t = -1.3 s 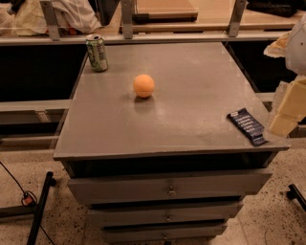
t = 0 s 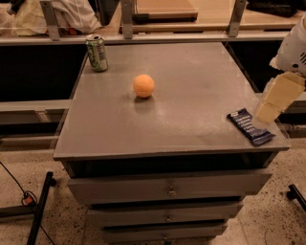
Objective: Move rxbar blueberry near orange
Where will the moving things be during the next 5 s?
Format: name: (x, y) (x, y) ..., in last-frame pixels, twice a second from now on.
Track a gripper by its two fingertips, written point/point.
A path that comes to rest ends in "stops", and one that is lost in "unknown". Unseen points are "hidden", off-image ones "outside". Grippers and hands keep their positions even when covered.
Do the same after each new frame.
dark blue rxbar blueberry: (251, 127) (251, 127) (251, 127) (251, 127) (251, 127) (251, 127) (251, 129) (251, 130) (254, 128) (250, 115) (236, 106)
robot gripper with yellow fingers: (258, 125)/(271, 64) (253, 127)/(274, 79) (246, 132)/(271, 90) (236, 138)/(264, 99) (231, 139)/(257, 103) (230, 137)/(252, 108) (233, 132)/(247, 114) (235, 129)/(243, 118) (239, 127)/(247, 117) (235, 114)/(242, 104) (222, 104)/(230, 94)

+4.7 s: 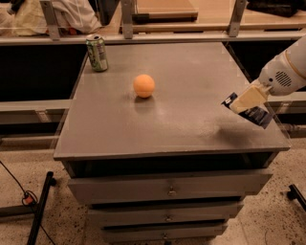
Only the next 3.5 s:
dark blue rxbar blueberry: (248, 111) (229, 104) (209, 98) (190, 93) (179, 89) (173, 88) (170, 88) (165, 103)
robot gripper with yellow fingers: (233, 110)/(241, 100) (216, 103)/(223, 92) (196, 97)/(203, 87) (178, 92)/(185, 82) (167, 89)/(174, 78) (161, 87)/(168, 77) (158, 87)/(165, 77) (153, 94)/(174, 69)

